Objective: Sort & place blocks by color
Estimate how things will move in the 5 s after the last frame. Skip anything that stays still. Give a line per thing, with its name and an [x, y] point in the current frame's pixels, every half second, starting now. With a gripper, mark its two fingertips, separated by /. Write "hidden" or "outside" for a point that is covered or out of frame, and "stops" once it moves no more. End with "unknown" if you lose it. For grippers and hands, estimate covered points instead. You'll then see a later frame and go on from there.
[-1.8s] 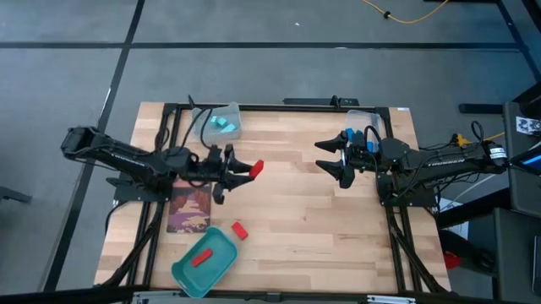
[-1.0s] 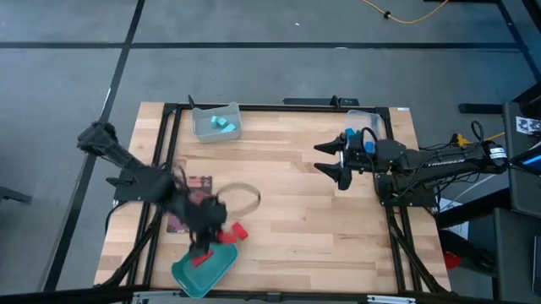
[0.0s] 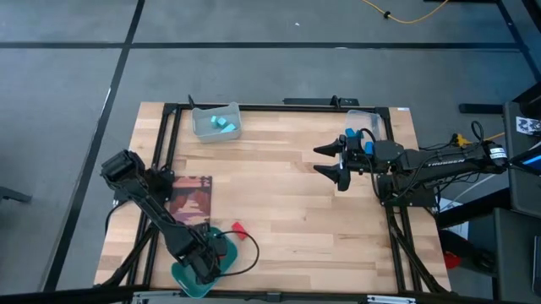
red block: [240, 231] [240, 231] [240, 231] [240, 231] [240, 231] [240, 231] hidden hidden hidden hidden [218, 225]
robot's left gripper: [212, 252]/[212, 259] [213, 250]/[214, 262] [214, 236]/[213, 250] [260, 166]/[261, 179] [262, 173]/[261, 185] [261, 175]/[261, 187] [251, 197]/[250, 210] [243, 217]/[248, 228] [240, 223]/[243, 234] [241, 223]/[242, 236] [242, 216]/[244, 228]

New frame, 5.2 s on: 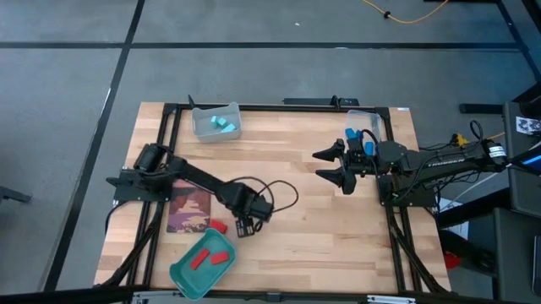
red block: [218, 225] [218, 225] [218, 225] [217, 225] [216, 225] [216, 225] [218, 222] [228, 211] [246, 195] [263, 179] [257, 189]
robot's left gripper: [243, 210]/[245, 221] [229, 211]/[228, 223] [221, 220]/[220, 232] [225, 222]/[224, 234] [221, 221]/[219, 233] [220, 223]/[218, 234] [223, 220]/[221, 228] [227, 215]/[226, 222] [272, 183]/[272, 190] [274, 167]/[274, 173] [273, 167]/[274, 173]

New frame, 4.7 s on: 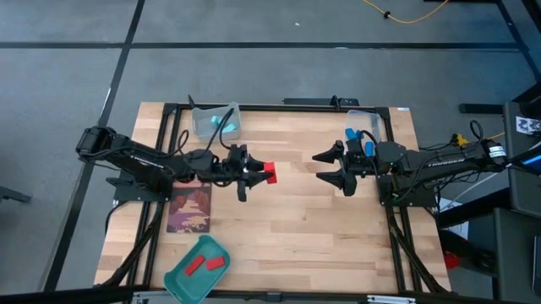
red block: [215, 263] [215, 263] [215, 263] [215, 263] hidden [229, 246] hidden hidden hidden hidden [229, 246]
red block: [270, 173] [249, 200] [228, 227] [213, 264] hidden hidden hidden hidden hidden hidden [225, 232]
long red block: [194, 265] [194, 265] [194, 265] hidden [196, 263] [205, 254] [209, 249] stops
teal tray: [198, 270] [198, 270] [198, 270] [198, 270] [201, 268] [210, 256] [215, 250] stops
robot's left gripper: [273, 167]/[274, 173] [273, 171]/[272, 177] [238, 216]/[237, 223] [211, 263]/[209, 271] [216, 249]/[215, 257] [229, 230]/[228, 237] [230, 235]/[228, 243] [227, 234]/[225, 242] [225, 236]/[223, 247] [221, 230]/[218, 244] [233, 211]/[232, 227]

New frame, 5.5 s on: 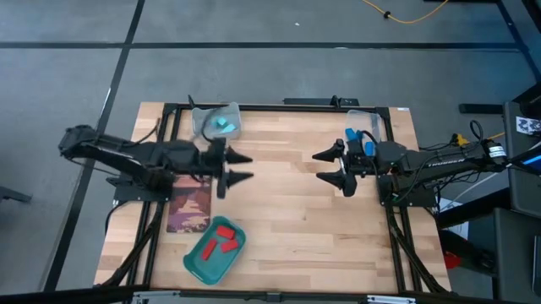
robot's left gripper: [253, 162]/[254, 176] [247, 153]/[245, 166] [249, 161]/[249, 162] [246, 162]/[246, 162] [219, 160]/[219, 160] [211, 165]/[211, 165] [212, 167]/[212, 167] [212, 167]/[212, 167] [212, 167]/[212, 167] [215, 171]/[215, 171] [215, 173]/[215, 173]
robot's right gripper: [316, 175]/[312, 158] [316, 168]/[315, 149] [315, 161]/[315, 160] [314, 160]/[314, 160] [314, 160]/[314, 160] [315, 158]/[315, 158] [341, 162]/[341, 162] [378, 162]/[378, 162] [356, 167]/[356, 167] [342, 177]/[342, 177] [341, 178]/[341, 177]

